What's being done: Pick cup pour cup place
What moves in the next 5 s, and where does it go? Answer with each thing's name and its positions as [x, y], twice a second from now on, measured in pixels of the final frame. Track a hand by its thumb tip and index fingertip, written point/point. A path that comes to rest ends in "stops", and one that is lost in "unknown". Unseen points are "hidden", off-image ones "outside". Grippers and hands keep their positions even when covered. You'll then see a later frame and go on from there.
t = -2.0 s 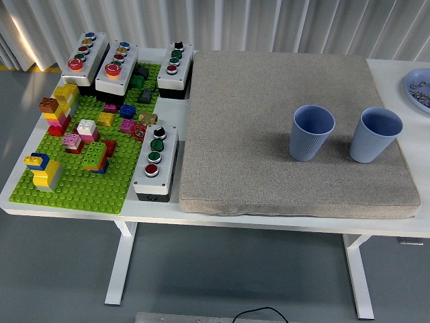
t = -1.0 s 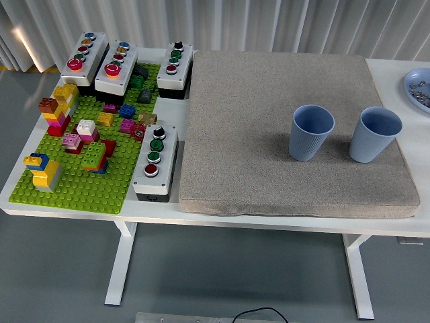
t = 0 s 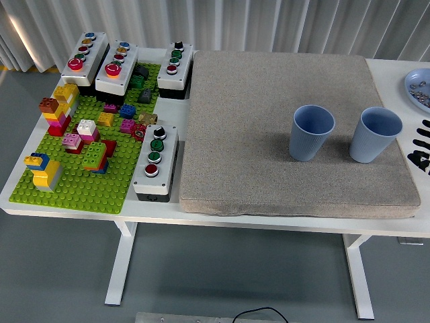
black and white robot hand: [408, 156]/[423, 122] [404, 158]/[421, 122] [398, 164]/[416, 131] [393, 160]/[412, 128] [386, 158]/[405, 126] [382, 157]/[400, 124] [380, 150]/[397, 118] [376, 148]/[393, 116] [373, 148]/[391, 119] [372, 148]/[389, 119] [369, 146]/[387, 118]

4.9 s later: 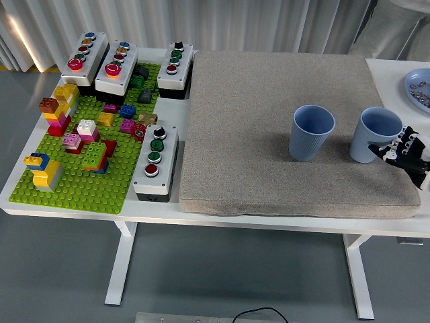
smooth blue plastic cup: [374, 135] [374, 135] [374, 135] [374, 135] [372, 135] [372, 119] [365, 100] [361, 98] [354, 96] [349, 96] [347, 95]
black and white robot hand: [370, 147]/[387, 118] [368, 144]/[385, 116] [365, 143]/[383, 117] [362, 143]/[380, 118] [360, 143]/[378, 118] [358, 131]/[378, 101] [351, 118]/[370, 81] [349, 120]/[365, 80] [343, 119]/[356, 76] [338, 119]/[348, 74] [337, 118]/[342, 72]

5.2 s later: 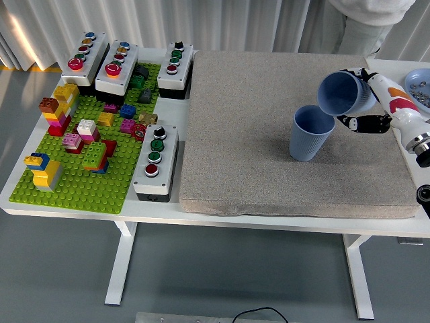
black and white robot hand: [337, 117]/[341, 71] [337, 118]/[339, 73] [337, 118]/[338, 72] [336, 119]/[336, 73] [338, 117]/[336, 71] [341, 115]/[338, 69] [343, 112]/[340, 66] [345, 112]/[340, 65] [345, 115]/[339, 69] [346, 113]/[339, 67] [347, 110]/[339, 63]

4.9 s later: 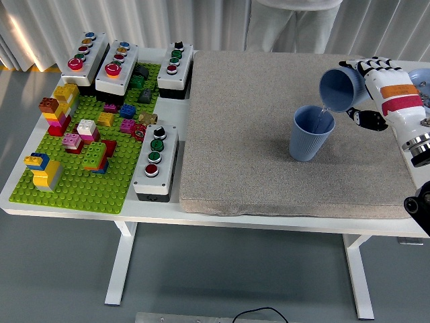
smooth blue plastic cup: [348, 88] [347, 89] [347, 90] [346, 90] [346, 91] [347, 90] [360, 80] [376, 87] [383, 103] [375, 124] [374, 128]
black and white robot hand: [347, 110]/[339, 63] [347, 110]/[339, 63] [347, 112]/[337, 65] [347, 111]/[336, 65] [348, 112]/[336, 67] [348, 110]/[338, 65] [349, 103]/[356, 57] [359, 100]/[382, 68] [368, 110]/[394, 90] [359, 131]/[384, 109] [358, 135]/[382, 112]

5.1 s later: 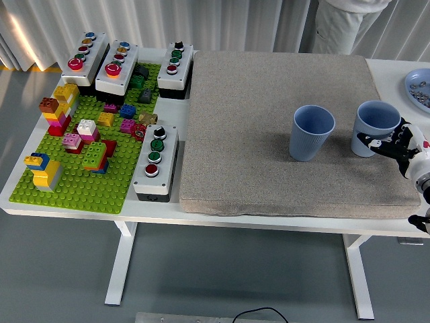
smooth blue plastic cup: [374, 129] [374, 131] [371, 131] [369, 132] stops
black and white robot hand: [358, 136]/[382, 113] [358, 138]/[381, 116] [356, 137]/[379, 115] [355, 137]/[378, 115] [352, 141]/[376, 117] [351, 142]/[376, 118] [361, 151]/[381, 122] [386, 124]/[411, 91] outside outside outside

